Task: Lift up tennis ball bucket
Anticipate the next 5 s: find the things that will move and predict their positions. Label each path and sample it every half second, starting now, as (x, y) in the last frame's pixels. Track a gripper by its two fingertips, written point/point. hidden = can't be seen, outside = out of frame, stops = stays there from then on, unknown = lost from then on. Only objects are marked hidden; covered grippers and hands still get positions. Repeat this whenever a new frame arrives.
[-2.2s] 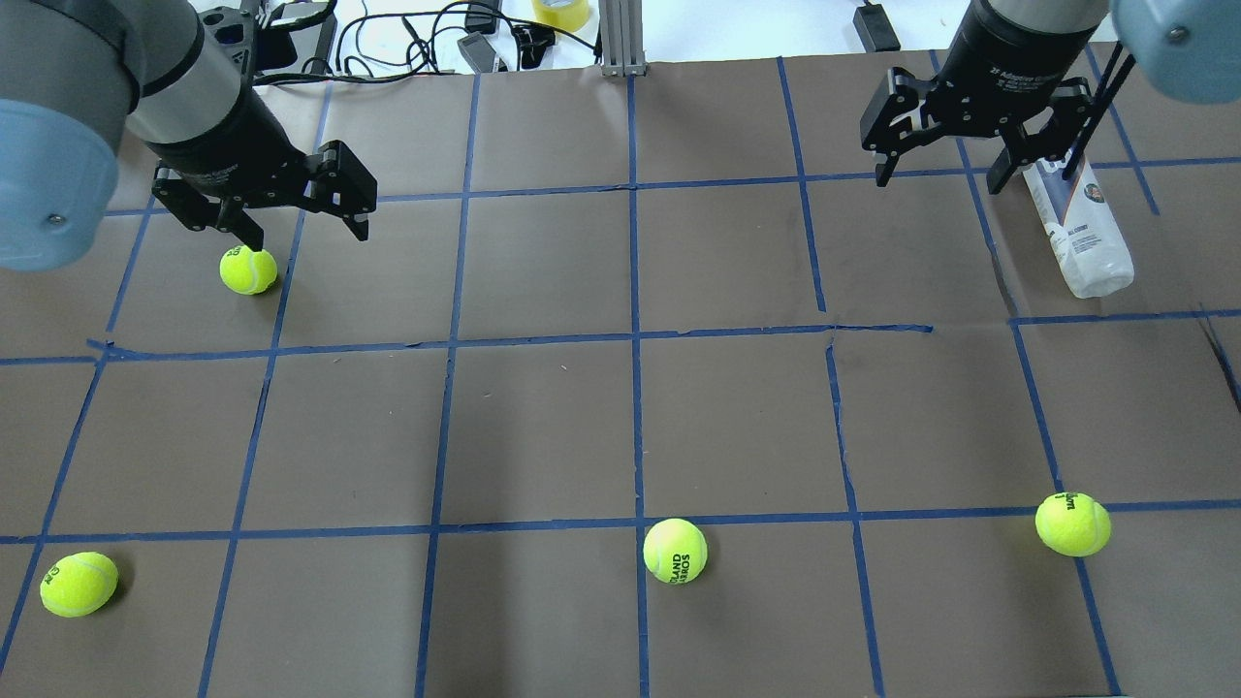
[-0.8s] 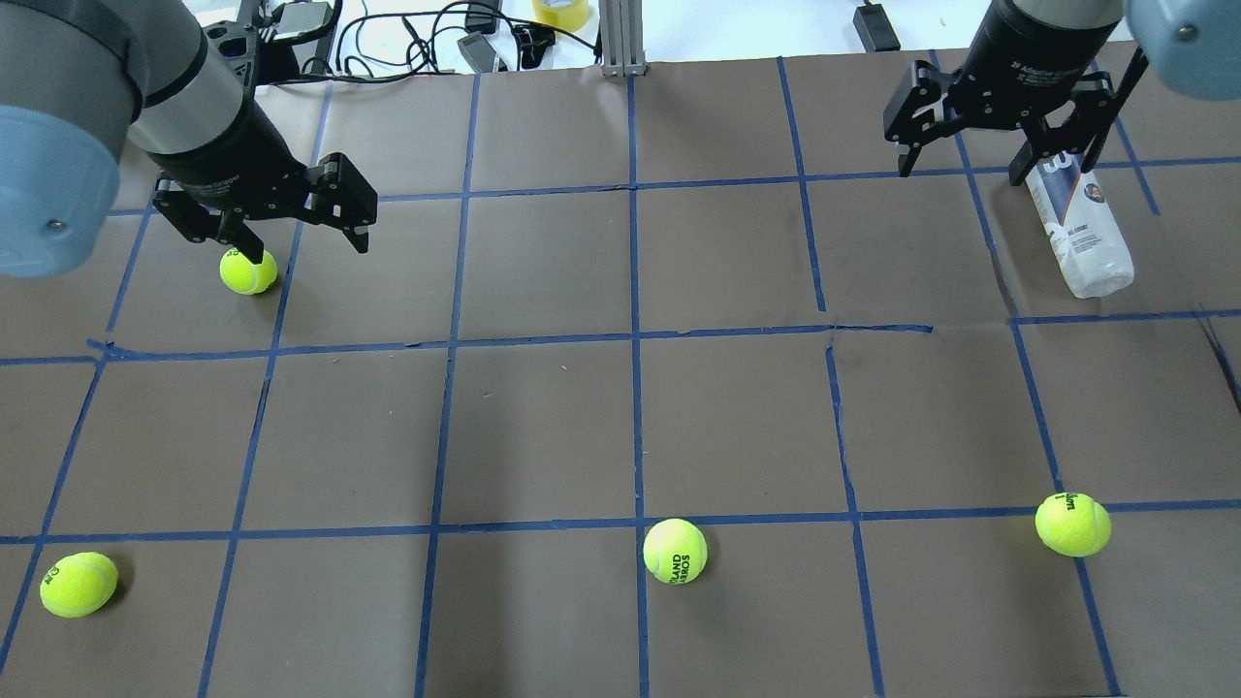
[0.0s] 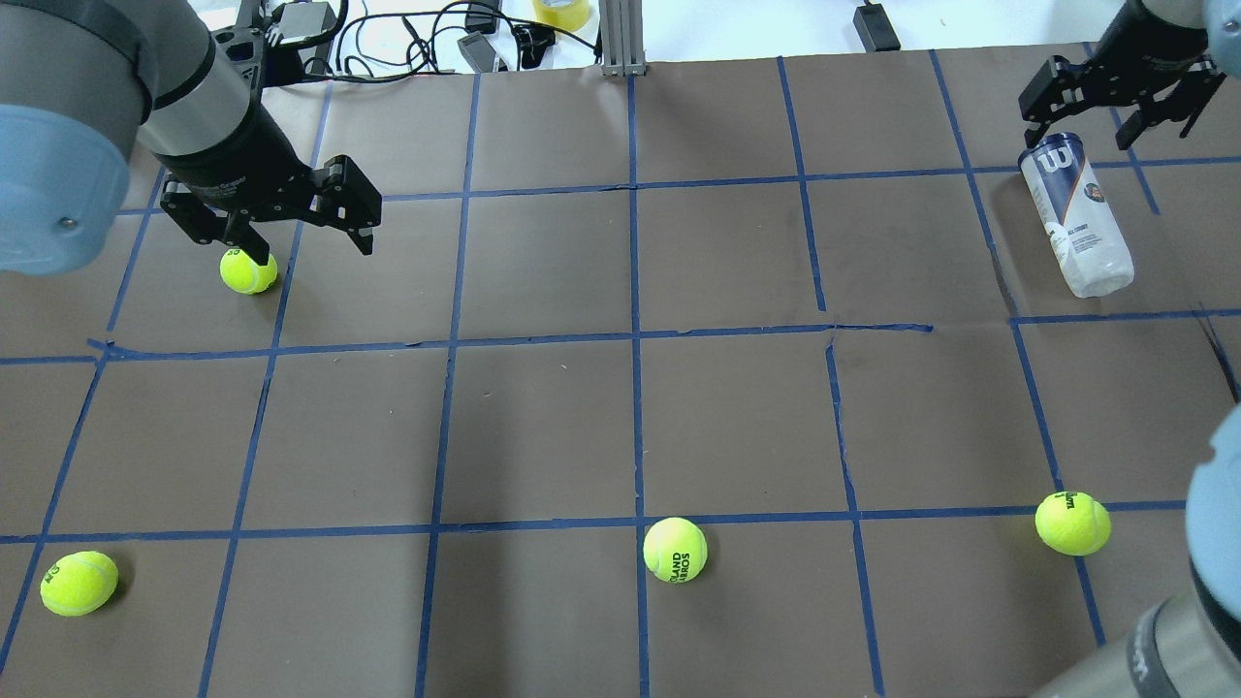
white and blue tennis ball can: (1076, 215) (1076, 215) (1076, 215) (1076, 215) (1076, 215) (1075, 214) (1066, 196) (1047, 178) (961, 161) (856, 147) (764, 167)
robot's left gripper: (269, 257)/(365, 247) (271, 255)/(366, 244) (270, 256)/(365, 245) (266, 255)/(361, 243) (266, 258)/(361, 246) (270, 267)/(365, 256) (273, 272)/(368, 261) (269, 271)/(363, 260) (266, 273)/(361, 261) (273, 284)/(367, 272) (276, 297)/(370, 286)
robot's right gripper: (1038, 144)/(1122, 144) (1067, 175)/(1137, 171) (1053, 206)/(1118, 202) (1041, 224)/(1104, 221) (1038, 228)/(1099, 224) (1039, 235)/(1091, 230) (1050, 227)/(1093, 222) (1018, 201)/(1057, 188) (945, 191)/(973, 168) (839, 178)/(865, 142) (755, 199)/(772, 157)

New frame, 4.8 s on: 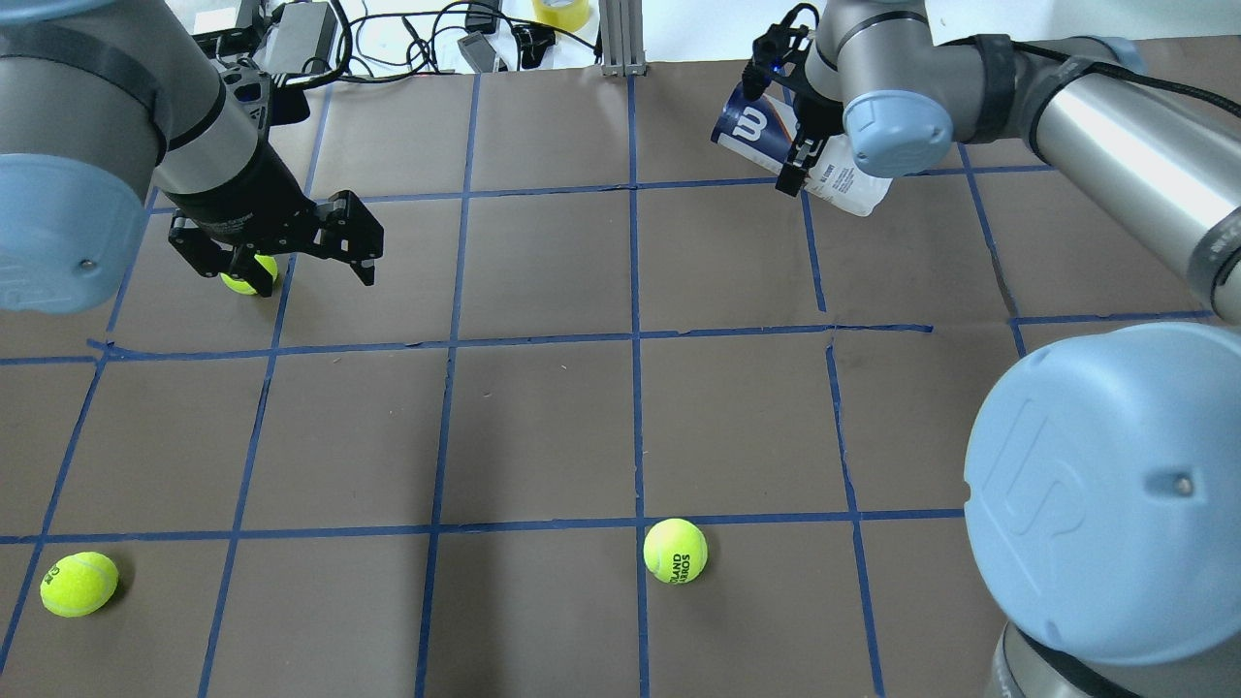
white and blue tennis ball can: (801, 151) (716, 187) (648, 228) (585, 276) (572, 298) stops
robot's left gripper: (274, 289)/(367, 278) (276, 296)/(370, 286) (276, 292)/(370, 283) (269, 285)/(364, 276) (261, 271)/(357, 262) (262, 269)/(358, 261) (261, 270)/(357, 262) (262, 272)/(358, 265) (259, 272)/(354, 264) (302, 257)/(384, 240) (374, 255)/(441, 234)
robot's right gripper: (791, 186)/(813, 147) (717, 218)/(727, 172) (647, 266)/(647, 220) (592, 304)/(588, 261) (585, 327)/(579, 285) (583, 336)/(577, 289) (575, 337)/(570, 274) (563, 312)/(568, 246) (623, 235)/(647, 163) (771, 188)/(817, 122) (839, 191)/(916, 140)

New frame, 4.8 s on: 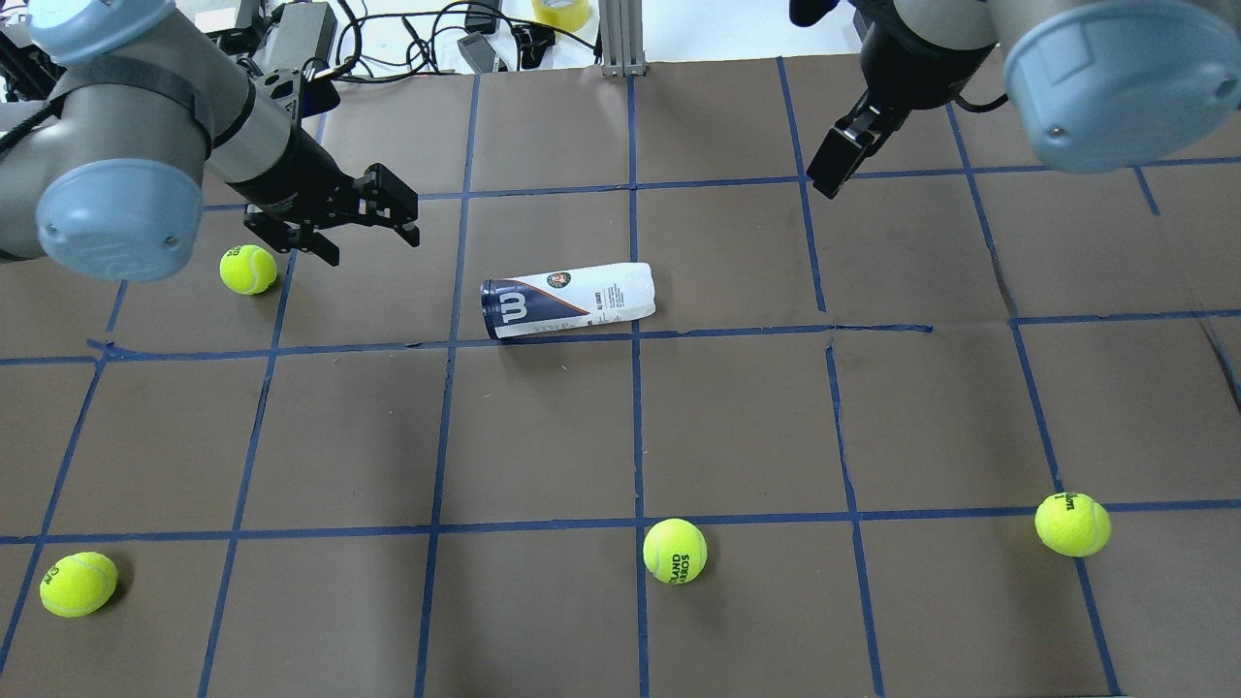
white and blue tennis ball can: (568, 301) (568, 301) (568, 301) (568, 301) (568, 301) (568, 301) (571, 298) (566, 282) (529, 244) (506, 216) (505, 204)
robot's left gripper: (342, 258)/(415, 239) (403, 261)/(463, 240) (451, 284)/(502, 260) (468, 295)/(517, 267) (476, 304)/(525, 275) (487, 307)/(535, 275) (501, 305)/(532, 284) (501, 265)/(513, 256) (494, 197)/(497, 195) (496, 162)/(496, 162) (501, 156)/(501, 156)
robot's right gripper: (825, 187)/(886, 126) (845, 187)/(937, 154) (847, 168)/(950, 168) (847, 169)/(950, 173) (847, 174)/(950, 178) (844, 183)/(946, 187) stops

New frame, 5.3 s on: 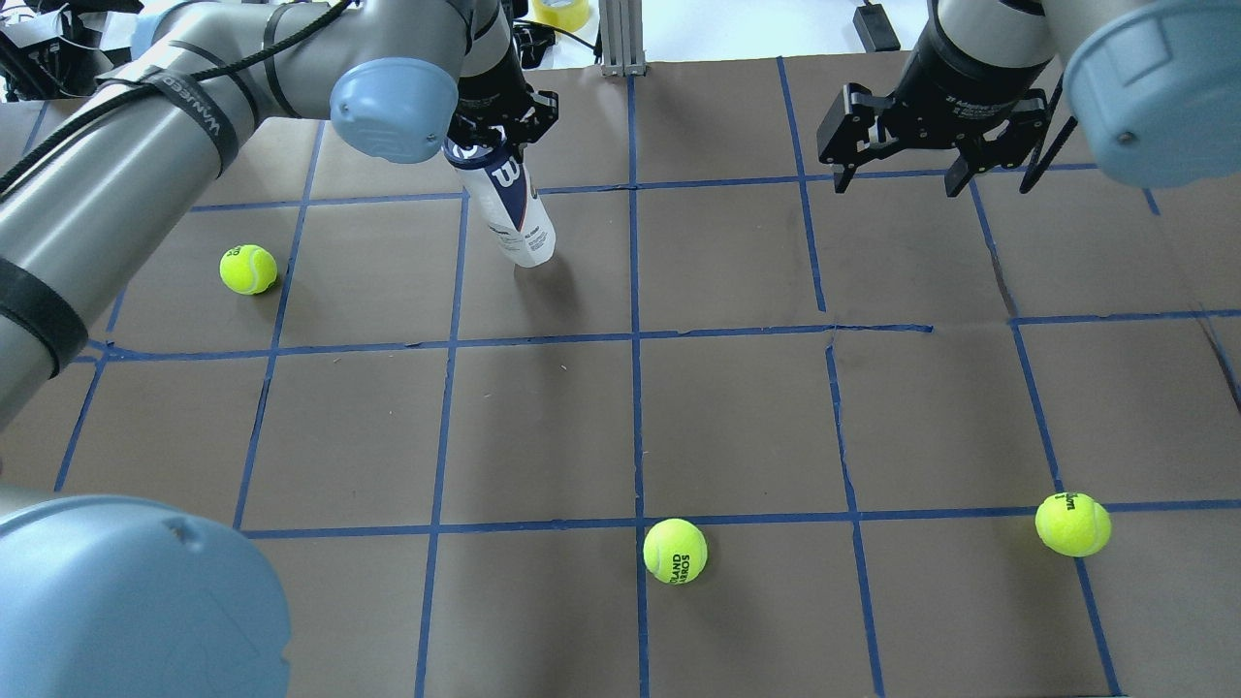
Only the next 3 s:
robot's left gripper: (519, 156)/(519, 156) (518, 156)/(555, 153) (501, 147)/(567, 140) (426, 141)/(509, 133) (320, 160)/(410, 154) (289, 214)/(383, 208) (279, 247)/(376, 240)

